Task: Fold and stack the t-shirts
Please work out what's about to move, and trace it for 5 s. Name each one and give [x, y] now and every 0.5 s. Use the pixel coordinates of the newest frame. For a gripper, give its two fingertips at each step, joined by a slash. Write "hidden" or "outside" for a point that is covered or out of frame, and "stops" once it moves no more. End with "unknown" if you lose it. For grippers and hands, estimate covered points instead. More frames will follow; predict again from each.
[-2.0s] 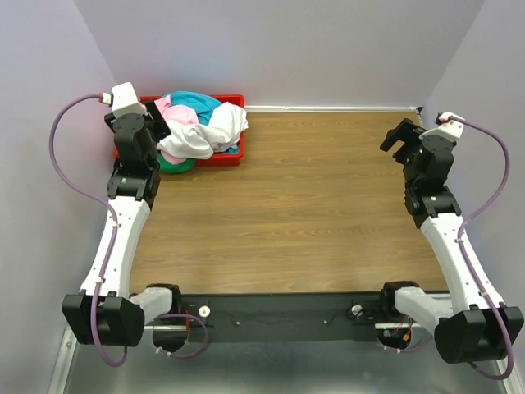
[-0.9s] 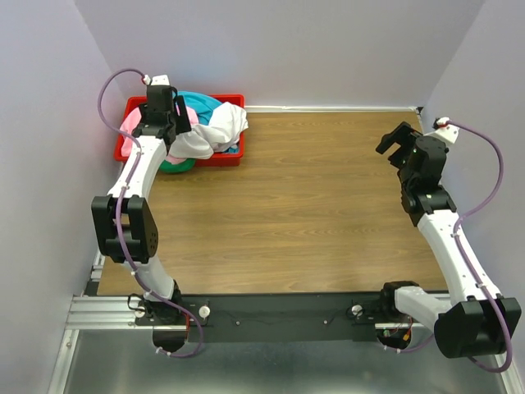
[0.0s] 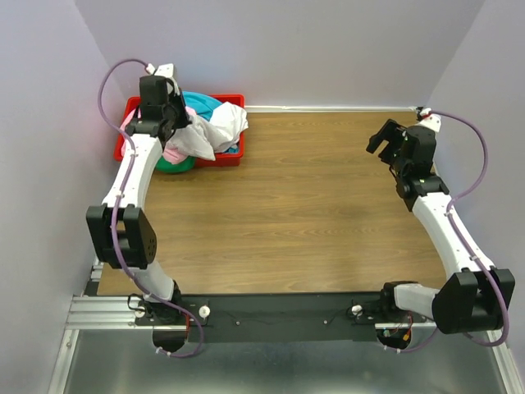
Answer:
white t-shirt: [207, 131] [243, 113] [249, 154] [237, 168] [224, 181] [224, 182] [224, 182] [263, 152] [303, 150] [318, 161] [327, 172]
robot's left gripper: [188, 115]/[188, 115] [246, 67]/[246, 67] [251, 103]/[251, 103] [205, 153]/[205, 153] [199, 156]/[199, 156] [198, 158]/[198, 158] [200, 157]/[200, 157] [232, 122]/[232, 122] [268, 101]/[268, 101] [256, 122]/[282, 127] [270, 182]/[291, 190]
robot's right gripper: [372, 137]/[397, 148] [367, 130]/[392, 140] [370, 128]/[395, 138] [320, 156]/[342, 160] [271, 170]/[290, 168] [256, 179]/[275, 176] [263, 176]/[263, 176] [308, 125]/[308, 125] [351, 115]/[351, 115] [350, 141]/[378, 149] [352, 188]/[377, 199]

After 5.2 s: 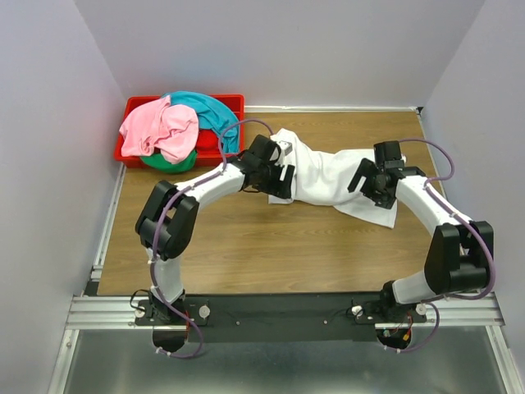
white t-shirt: [331, 177] [331, 177] [331, 177] [326, 174] [312, 169] [303, 166] stops
robot's left gripper: [272, 190]/[291, 196] [281, 192]/[295, 195] [290, 193]/[290, 193] [284, 164]/[284, 164] [268, 118]/[269, 118] [249, 160]/[264, 161] [252, 158]/[265, 159] [247, 162]/[259, 162] [246, 167]/[257, 167] [246, 167]/[258, 167] [247, 161]/[258, 160]
robot's right gripper: [351, 190]/[376, 203] [348, 198]/[372, 210] [349, 203]/[361, 209] [359, 195]/[359, 195] [372, 150]/[375, 152] [357, 167]/[380, 176] [351, 185]/[372, 194] [350, 186]/[370, 195] stops

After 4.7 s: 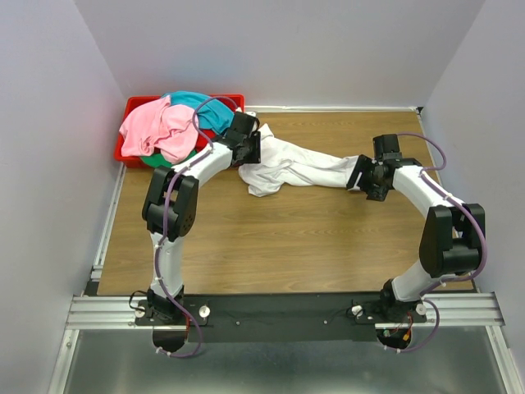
robot's left gripper: [248, 159]/[259, 159] [247, 164]/[258, 164] [251, 163]/[252, 163] [251, 153]/[251, 153] [251, 152]/[251, 152] [249, 153]/[254, 153] [246, 159]/[254, 158] [244, 169]/[251, 169] [244, 171]/[251, 171] [250, 170]/[250, 170] [253, 142]/[253, 142]
robot's right gripper: [347, 187]/[367, 197] [347, 187]/[367, 197] [348, 188]/[366, 197] [346, 188]/[363, 196] [344, 185]/[355, 190] [349, 189]/[349, 190] [349, 190]/[350, 191] [349, 191]/[350, 192] [349, 191]/[350, 192] [349, 192]/[349, 192] [360, 178]/[360, 178]

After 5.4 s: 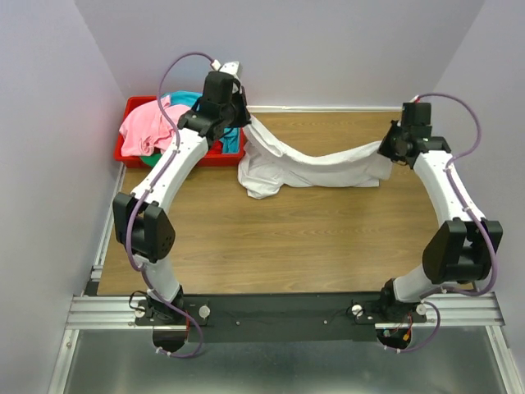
white t-shirt: [307, 165] [327, 114] [343, 110] [328, 175] [335, 119] [343, 119] [342, 141] [336, 155] [334, 174] [331, 192] [331, 197]
robot's left gripper: [248, 114]/[248, 114] [225, 43]/[225, 43] [178, 31]/[178, 31] [248, 34]/[248, 34] [267, 28]/[267, 28] [255, 69]/[255, 69] [214, 60]/[214, 60] [251, 41]/[251, 41] [276, 77]/[300, 84] [277, 104]/[302, 113] [271, 163]/[294, 166]
robot's right gripper: [381, 150]/[381, 150] [455, 72]/[455, 72] outside [456, 100]/[456, 100] [442, 81]/[442, 81] [447, 113]/[447, 113] [483, 113]/[483, 113] [474, 126]/[474, 126] [410, 127]/[433, 141] [402, 138]/[428, 153] [376, 171]/[400, 183]

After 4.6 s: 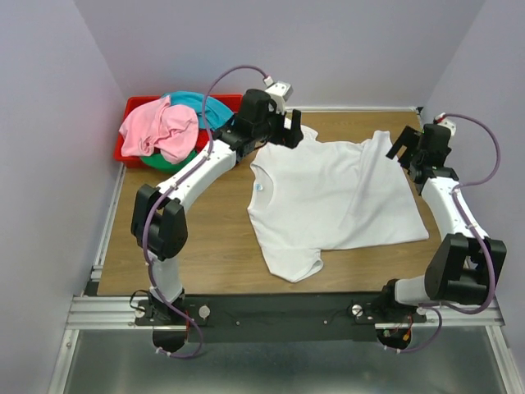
white t-shirt: [331, 197] [331, 197] [331, 196] [331, 192] [331, 191] [331, 189] [330, 182] [329, 173] stops
robot's left gripper: [277, 128]/[301, 135] [273, 168]/[296, 171] [276, 174]/[298, 176] [275, 162]/[297, 164] [272, 149]/[295, 152] [266, 172]/[288, 174] [267, 156]/[289, 158] [262, 146]/[283, 149] [260, 136]/[284, 142] [242, 186]/[266, 190] [238, 195]/[262, 199]
robot's right gripper: [394, 149]/[419, 163] [373, 176]/[395, 188] [370, 188]/[392, 201] [375, 197]/[397, 211] [378, 184]/[402, 198] [373, 193]/[396, 206] [374, 180]/[395, 194] [371, 171]/[391, 185] [388, 176]/[409, 193] [411, 211]/[427, 230] [409, 223]/[421, 236]

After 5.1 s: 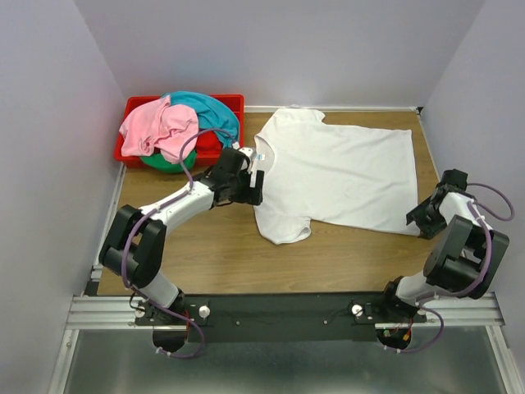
robot's left gripper: [239, 195]/[263, 199] [245, 205]/[265, 209] [248, 213]/[264, 216] [257, 220]/[272, 223] [269, 222]/[270, 222] [268, 206]/[281, 209] [254, 210]/[274, 215] [256, 229]/[273, 233] [261, 244]/[275, 248] [264, 241]/[269, 242] [265, 240]/[265, 240]
robot's right gripper: [409, 224]/[420, 236] [414, 231]/[416, 232] [415, 231]/[415, 232] [415, 231]/[416, 231] [415, 230]/[416, 231] [414, 230]/[415, 230] [413, 229]/[414, 230] stops

